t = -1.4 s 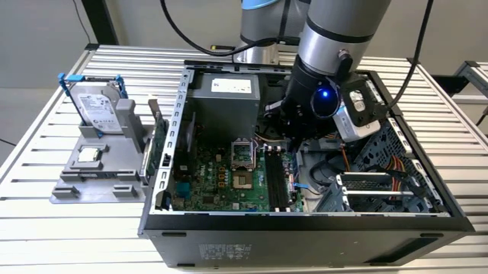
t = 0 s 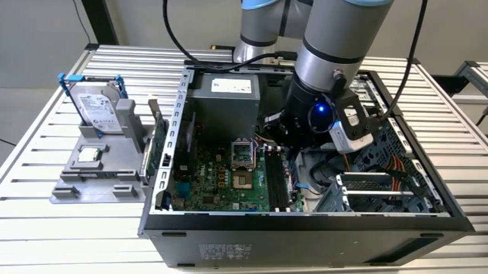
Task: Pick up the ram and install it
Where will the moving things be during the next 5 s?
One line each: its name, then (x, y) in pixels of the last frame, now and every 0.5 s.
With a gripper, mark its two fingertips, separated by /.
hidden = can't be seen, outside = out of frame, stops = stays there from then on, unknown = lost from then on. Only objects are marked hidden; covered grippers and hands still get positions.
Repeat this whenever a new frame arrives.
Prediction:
RAM stick: (291, 161) (291, 163) (290, 165) (290, 168) (289, 170) (288, 172) (288, 173) stops
gripper: (290, 157)/(290, 157) (290, 159)/(290, 159) (289, 162)/(289, 162) (288, 165)/(288, 165) (288, 167)/(288, 167) (287, 169)/(287, 169) (287, 170)/(287, 170) stops

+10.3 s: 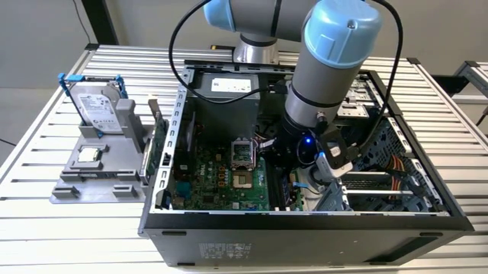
gripper: (289, 174)/(278, 173) (305, 171)/(264, 170) (307, 168)/(265, 166) (308, 165)/(266, 163) (286, 166)/(286, 166) stops

